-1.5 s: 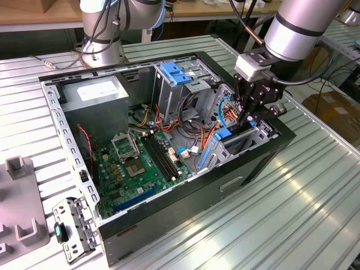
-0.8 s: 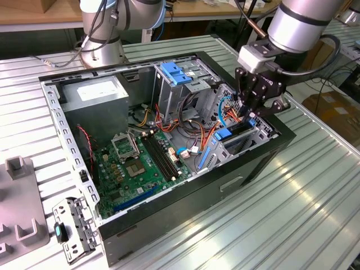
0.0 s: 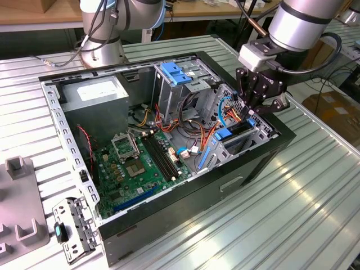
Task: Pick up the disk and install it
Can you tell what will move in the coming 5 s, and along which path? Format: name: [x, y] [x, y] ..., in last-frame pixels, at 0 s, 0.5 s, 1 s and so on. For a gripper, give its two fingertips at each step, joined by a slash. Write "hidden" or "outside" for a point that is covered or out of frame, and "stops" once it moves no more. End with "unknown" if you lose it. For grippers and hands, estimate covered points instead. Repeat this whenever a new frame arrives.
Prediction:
gripper: [246, 116]/[246, 117] [246, 116]/[246, 117] [246, 117]/[246, 117] [246, 117]/[246, 117] [244, 117]/[244, 117] [243, 118]/[243, 118] [244, 113]/[245, 113] [248, 107]/[248, 107] [243, 101]/[243, 101] [237, 93]/[237, 93] [235, 91]/[235, 91]

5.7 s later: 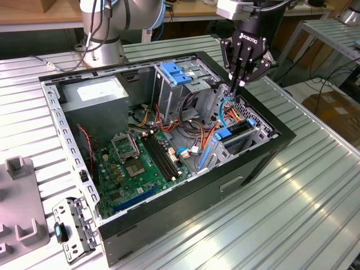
gripper: [236, 92]/[237, 93] [237, 93]/[242, 96] [237, 92]/[242, 95] [237, 94]/[242, 96] [237, 97]/[242, 99] [237, 99]/[242, 101] [239, 100]/[241, 101] [240, 103]/[242, 104] [239, 105]/[241, 106] [239, 108]/[241, 109] [236, 111]/[238, 112]

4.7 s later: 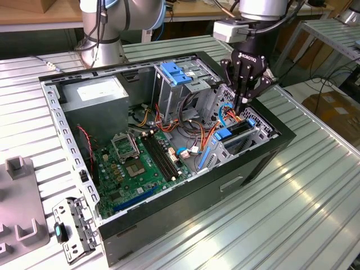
gripper: [239, 109]/[241, 110] [236, 111]/[238, 112] [235, 111]/[237, 112] [235, 111]/[237, 113] [236, 112]/[238, 114] [235, 113]/[237, 114] [239, 119]/[241, 121] stops

